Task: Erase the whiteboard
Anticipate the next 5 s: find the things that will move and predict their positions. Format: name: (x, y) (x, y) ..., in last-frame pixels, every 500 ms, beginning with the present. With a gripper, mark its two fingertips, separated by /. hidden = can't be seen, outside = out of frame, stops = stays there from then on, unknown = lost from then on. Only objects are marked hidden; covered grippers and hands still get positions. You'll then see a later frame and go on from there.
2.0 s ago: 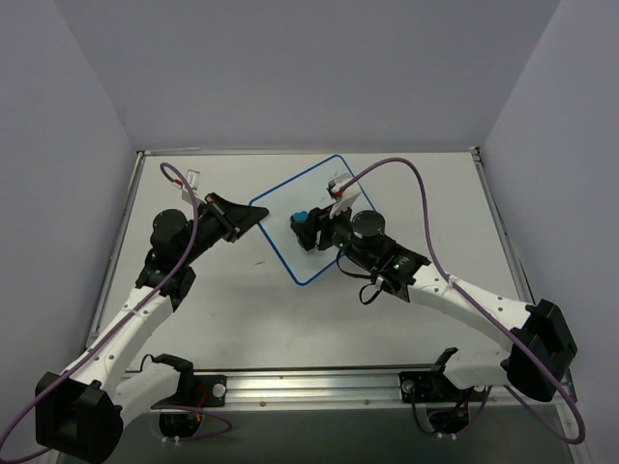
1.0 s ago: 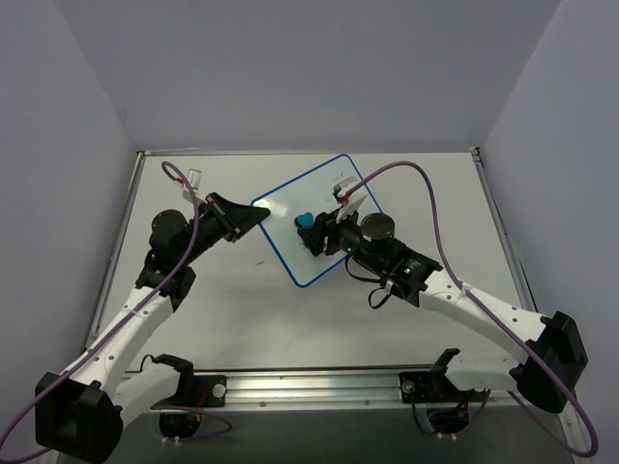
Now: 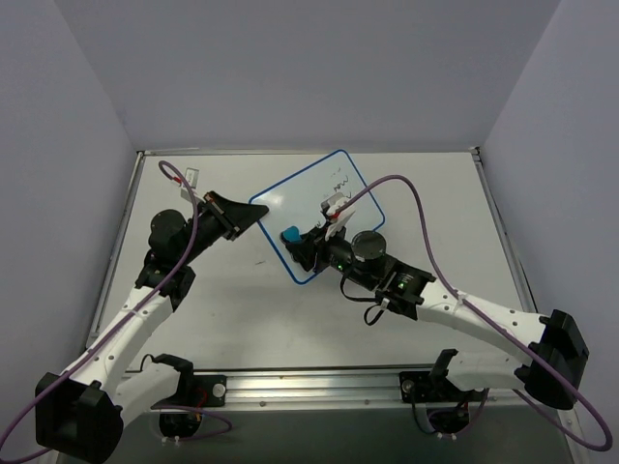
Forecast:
small blue eraser: (291, 237) (310, 213) (324, 200) (312, 201) (349, 182) (350, 168) (347, 163) (350, 165) (278, 202) (281, 216) (298, 233)
robot's right gripper: (288, 244)/(296, 238) (313, 212)/(322, 208) (321, 206)/(330, 204) (296, 203)/(305, 199) (351, 180)/(360, 178) (349, 175)/(358, 173) (337, 172)/(346, 169) (351, 168)/(360, 166) (273, 208)/(282, 202) (276, 225)/(285, 220) (296, 239)/(305, 234)

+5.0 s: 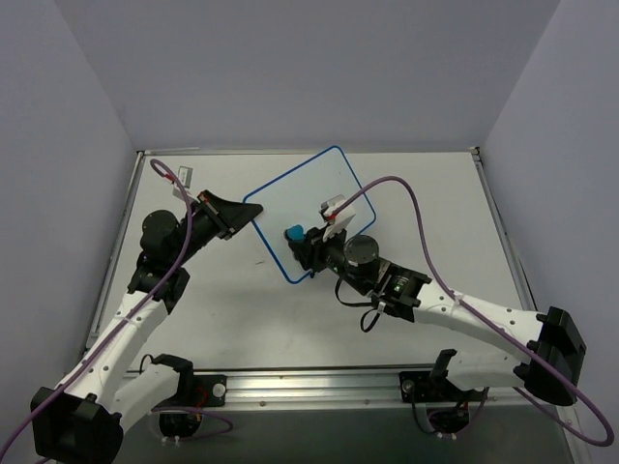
blue-framed whiteboard: (312, 212) (305, 203) (302, 205) (301, 198) (301, 197) (306, 204) (310, 214) (316, 221) (311, 221) (311, 219) (314, 210)
small blue eraser: (295, 235) (340, 205) (295, 228) (302, 224) (330, 185) (338, 160) (316, 168) (363, 163) (426, 180) (434, 224) (436, 225)
robot's left gripper: (260, 205)/(261, 205) (256, 200)/(256, 200) (250, 199)/(250, 199) (249, 197)/(249, 197) (252, 196)/(252, 196) (256, 202)/(256, 202) (258, 208)/(258, 208) (259, 211)/(259, 211) (255, 212)/(255, 212) (252, 212)/(252, 212) (257, 206)/(257, 206)
robot's right gripper: (292, 241)/(301, 236) (335, 211)/(344, 209) (297, 222)/(306, 218) (295, 232)/(303, 228) (327, 191)/(335, 188) (335, 166)/(342, 163) (310, 175)/(317, 171) (357, 171)/(366, 169) (422, 186)/(431, 188) (429, 220)/(445, 225) (441, 186)/(470, 198)

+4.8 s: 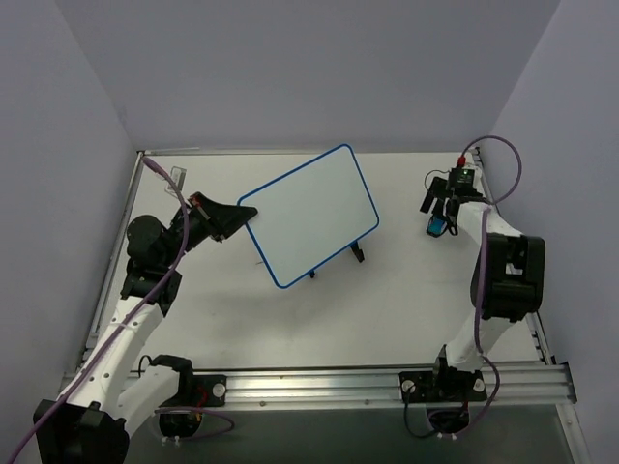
blue-framed whiteboard: (311, 215) (319, 201) (324, 211) (327, 217) (326, 217) (325, 219) (325, 222) (325, 222) (323, 223) stops
robot's left gripper: (255, 208)/(255, 208) (269, 199)/(269, 199) (278, 203)/(278, 203) (278, 204)/(278, 204) (280, 201)/(280, 201) (280, 206)/(280, 206) (280, 207)/(280, 208) (279, 214)/(279, 214) (275, 216)/(275, 216) (269, 218)/(274, 221) (258, 219)/(272, 225)
robot's right gripper: (429, 209)/(456, 219) (452, 177)/(486, 190) (430, 191)/(464, 201) (421, 193)/(454, 200) (419, 193)/(453, 199) (413, 194)/(448, 199) stops

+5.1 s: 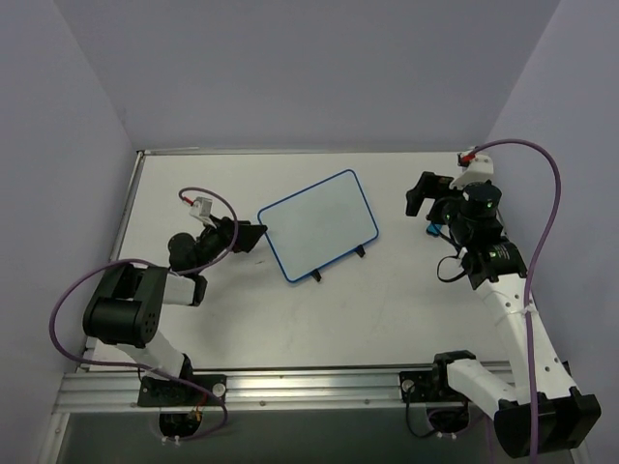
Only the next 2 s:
robot's left gripper: (250, 223)/(265, 226) (211, 211)/(236, 197) (137, 226)/(178, 214) (130, 252)/(169, 239) (119, 255)/(158, 239)
robot's right gripper: (408, 193)/(447, 197) (422, 198)/(465, 204) (423, 218)/(468, 224) (440, 225)/(487, 236) (440, 226)/(487, 236)

